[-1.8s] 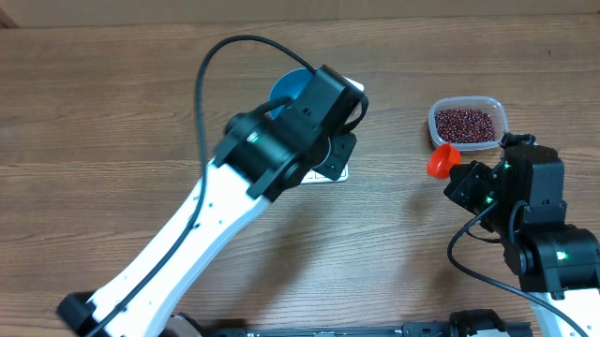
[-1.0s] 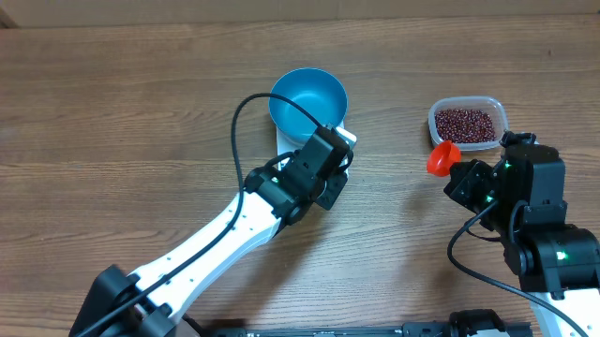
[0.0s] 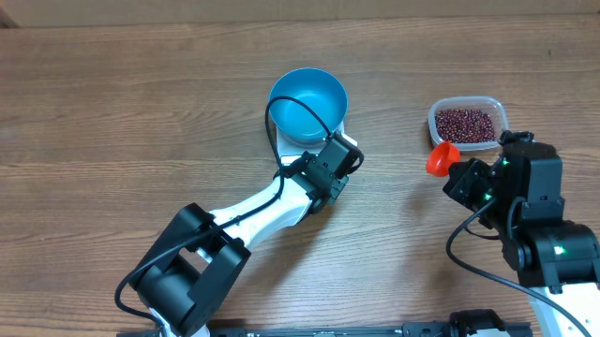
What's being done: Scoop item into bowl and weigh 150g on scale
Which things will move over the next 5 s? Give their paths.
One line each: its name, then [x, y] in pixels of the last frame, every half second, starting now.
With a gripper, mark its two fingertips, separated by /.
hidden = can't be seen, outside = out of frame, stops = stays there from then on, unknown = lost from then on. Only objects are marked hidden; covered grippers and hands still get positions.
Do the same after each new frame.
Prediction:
robot's left gripper: [320, 168]/[320, 168] [317, 164]/[317, 164] [318, 163]/[318, 163] [318, 164]/[318, 164] [318, 164]/[318, 164] [317, 163]/[317, 163] [318, 162]/[318, 162] [315, 165]/[315, 165] [322, 174]/[322, 174] [281, 144]/[329, 166] [242, 159]/[292, 178]

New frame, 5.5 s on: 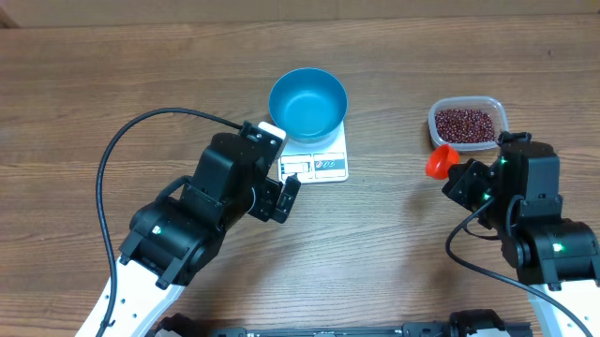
red measuring scoop: [446, 165] [446, 166] [447, 165] [466, 134] [499, 115] [487, 125] [485, 120] [478, 125] [468, 127] [465, 127] [460, 127]
robot's right gripper: [453, 172]/[453, 172] [453, 172]/[453, 172] [451, 168]/[451, 168] [471, 138]/[471, 138] [504, 125]/[504, 125] [492, 124]/[492, 124] [486, 124]/[486, 124] [475, 135]/[475, 135] [469, 139]/[469, 139] [466, 141]/[466, 141] [461, 142]/[461, 142]

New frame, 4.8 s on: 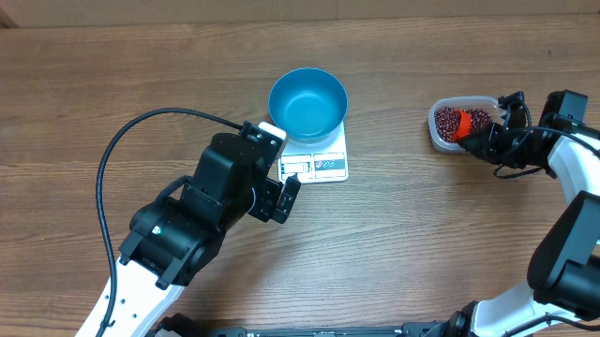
red measuring scoop: [463, 127] [462, 127] [466, 127] [473, 127] [475, 121] [452, 112] [404, 107] [362, 101] [334, 99] [326, 99] [328, 92]
robot's right gripper: [462, 142]/[462, 142] [463, 142]/[463, 142] [473, 141]/[473, 141] [486, 143]/[486, 143] [487, 140]/[487, 140] [475, 131]/[475, 131] [418, 127]/[418, 127] [382, 114]/[382, 114] [352, 116]/[352, 116] [348, 115]/[348, 115] [350, 104]/[350, 104]

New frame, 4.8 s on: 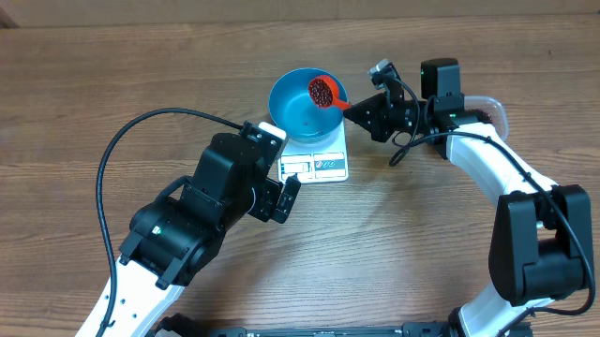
red measuring scoop: [328, 95] [327, 88] [325, 82] [327, 74] [357, 70] [440, 84] [493, 111] [475, 123] [467, 129] stops
robot's left gripper: [244, 155]/[294, 179] [244, 155]/[294, 179] [244, 155]/[294, 179] [244, 155]/[294, 179] [244, 155]/[294, 179] [244, 155]/[294, 179] [245, 155]/[294, 179] [248, 157]/[296, 180] [253, 158]/[300, 181] [260, 146]/[306, 168] [260, 146]/[306, 168]
robot's right gripper: [350, 111]/[350, 111] [349, 99]/[349, 99] [350, 97]/[350, 97] [352, 90]/[352, 90] [376, 88]/[376, 88] [457, 119]/[457, 119] [489, 135]/[489, 135] [470, 140]/[474, 140] [469, 140]/[474, 140] [470, 133]/[476, 133] [473, 125]/[476, 125]

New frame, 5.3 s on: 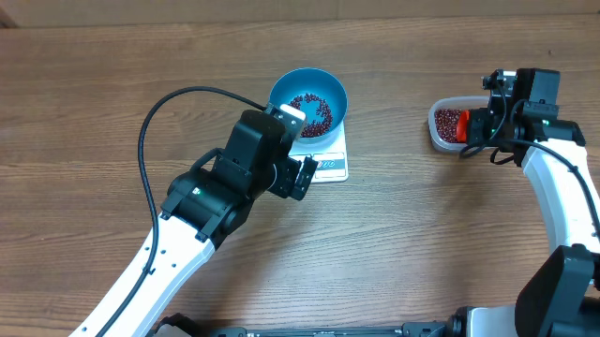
red measuring scoop: [465, 127] [465, 127] [467, 126] [477, 125] [479, 122] [471, 124] [466, 128] [459, 130] [454, 129] [461, 125] [469, 121]
robot's left gripper: [262, 139]/[309, 162] [268, 123]/[316, 145] stops
robot's right gripper: [475, 125]/[475, 125] [473, 125]/[473, 125] [474, 125]/[474, 125] [483, 123]/[483, 123] [490, 122]/[491, 122] [476, 127]/[476, 127] [469, 134]/[469, 134] [468, 134]/[468, 134] [458, 139]/[458, 139] [468, 140]/[468, 140] [488, 137]/[488, 137]

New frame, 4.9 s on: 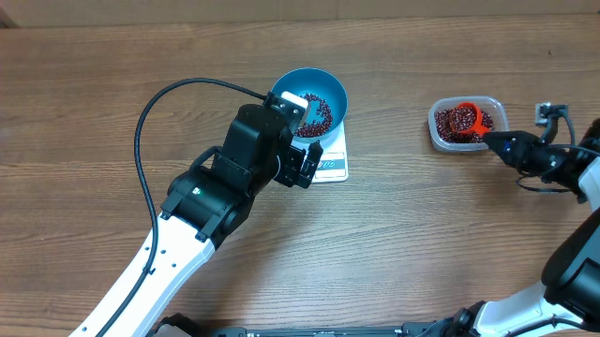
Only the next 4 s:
red measuring scoop: [469, 121] [468, 120] [465, 119] [463, 118] [462, 112] [436, 113] [393, 114] [366, 106] [336, 93]
robot's right gripper: [487, 137]/[487, 137] [487, 137]/[487, 137] [485, 135]/[485, 135] [483, 137]/[483, 137] [484, 132]/[484, 132] [460, 130]/[460, 130] [414, 132]/[414, 132] [399, 118]/[399, 118] [364, 104]/[364, 104]

